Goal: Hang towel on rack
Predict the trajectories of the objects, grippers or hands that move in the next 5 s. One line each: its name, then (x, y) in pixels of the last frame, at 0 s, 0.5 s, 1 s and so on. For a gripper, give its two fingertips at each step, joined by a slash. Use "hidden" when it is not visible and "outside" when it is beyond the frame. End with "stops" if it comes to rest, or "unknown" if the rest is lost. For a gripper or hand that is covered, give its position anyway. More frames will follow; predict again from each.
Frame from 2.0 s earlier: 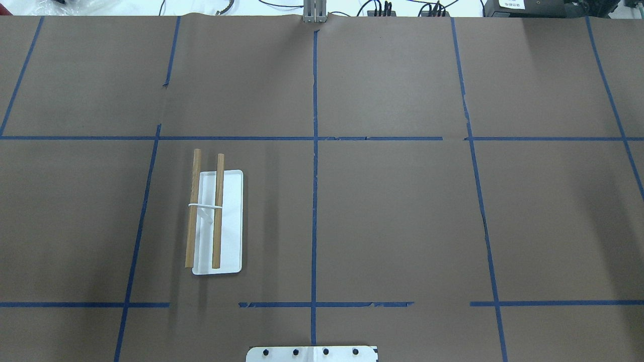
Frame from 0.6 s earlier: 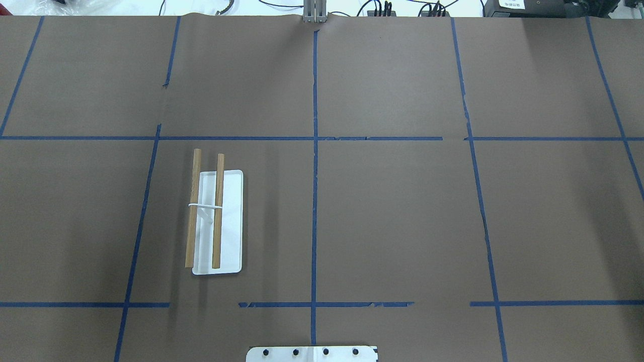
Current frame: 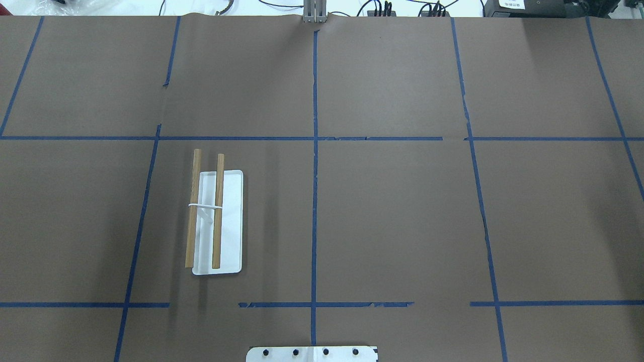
purple towel: hidden hidden hidden hidden hidden (610, 185) (551, 156) (478, 141) (405, 130) (388, 124) (371, 119)
robot's left gripper: outside outside outside outside outside outside outside/(4, 85) (101, 78)/(130, 71) (217, 90)/(243, 67) (268, 91)/(296, 64) (293, 110)/(325, 80)
robot's right gripper: outside outside outside outside outside outside (592, 122)/(593, 121) (484, 101)/(485, 100) (420, 92)/(422, 92) (394, 75)/(395, 75) (377, 69)/(378, 69)

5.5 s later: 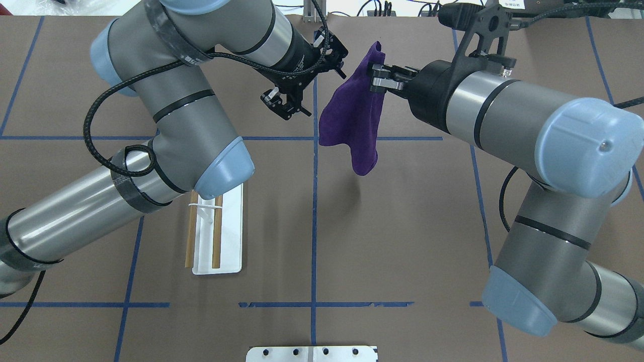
purple towel: (353, 113) (350, 115) (352, 115) (348, 120) (315, 142) (280, 154) (249, 167) (218, 179) (208, 181) (213, 185) (212, 187)
robot's left gripper: (309, 111)/(341, 77) (322, 113)/(352, 80) (336, 111)/(351, 95) (341, 105)/(342, 104) (317, 105)/(317, 105) (271, 123)/(272, 122) (218, 151)/(219, 151) (170, 168)/(171, 169) (158, 173)/(159, 173) (140, 164)/(157, 173) (70, 149)/(106, 161)
robot's right gripper: (369, 70)/(370, 70) (364, 70)/(366, 70) (362, 69)/(364, 69) (364, 71)/(366, 71) (376, 113)/(407, 113) (438, 128)/(478, 124) (496, 139)/(537, 122) (542, 145)/(581, 123) (552, 146)/(590, 125) (584, 154)/(624, 139) outside

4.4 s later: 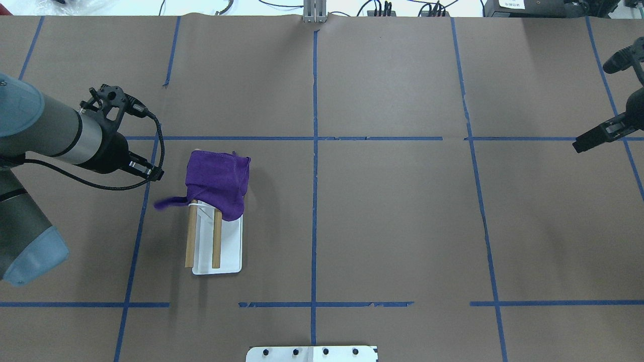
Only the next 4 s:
robot's left gripper: (148, 168)/(159, 174) (92, 150)/(127, 164) outside/(15, 150) outside outside outside outside outside outside
robot's right gripper: (574, 149)/(613, 132) (627, 170)/outside outside outside stops

